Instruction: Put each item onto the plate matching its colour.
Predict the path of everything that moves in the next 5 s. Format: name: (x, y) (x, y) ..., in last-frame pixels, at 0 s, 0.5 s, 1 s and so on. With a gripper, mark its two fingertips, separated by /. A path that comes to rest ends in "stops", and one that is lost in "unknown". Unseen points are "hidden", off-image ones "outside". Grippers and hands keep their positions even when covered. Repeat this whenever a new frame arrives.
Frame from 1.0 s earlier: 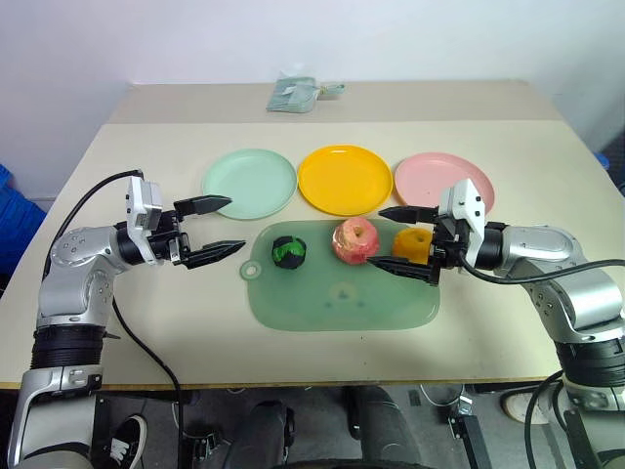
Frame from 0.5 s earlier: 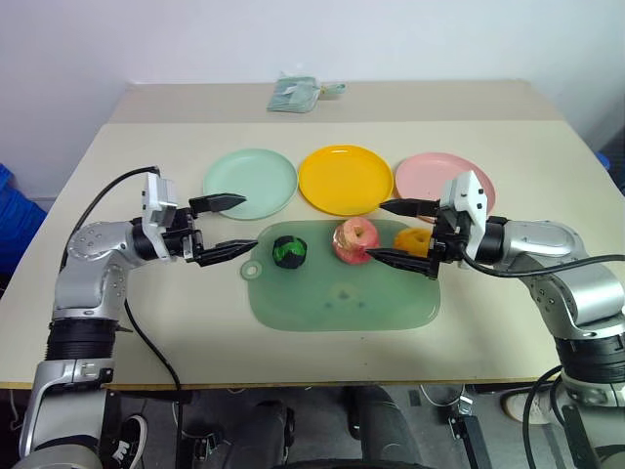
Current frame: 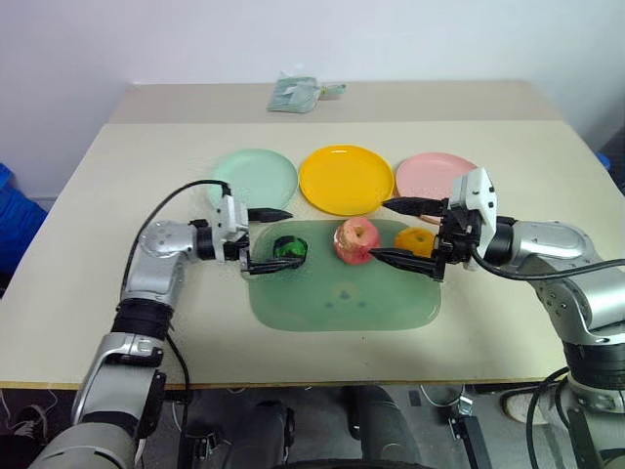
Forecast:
green and black ball: (289, 252) (293, 251) (253, 169) (253, 167) (257, 174) (257, 175) (255, 175) (257, 175) (257, 175) (255, 175) (251, 176)
pinkish red apple: (355, 240) (355, 240) (355, 240) (355, 240) (355, 240) (384, 225) (432, 200) (472, 180) (471, 171) (467, 166) (459, 163)
yellow-orange fruit: (415, 248) (415, 248) (415, 248) (415, 248) (415, 248) (414, 248) (412, 247) (413, 246) (409, 241) (392, 213) (359, 180)
left gripper: (293, 215)/(304, 261) (298, 232)/(305, 267) (246, 157)/(272, 175) (232, 143)/(265, 163) (263, 202)/(277, 240) (274, 210)/(284, 252) (275, 196)/(290, 237) (277, 189)/(292, 230) (278, 196)/(291, 237) (266, 198)/(282, 237) (241, 196)/(264, 230)
right gripper: (382, 203)/(368, 251) (387, 205)/(371, 252) (392, 169)/(367, 211) (386, 182)/(363, 221) (356, 203)/(336, 239) (378, 191)/(355, 219) (427, 157)/(395, 176) (440, 137)/(403, 157) (422, 193)/(394, 225) (403, 187)/(375, 214) (377, 135)/(344, 151)

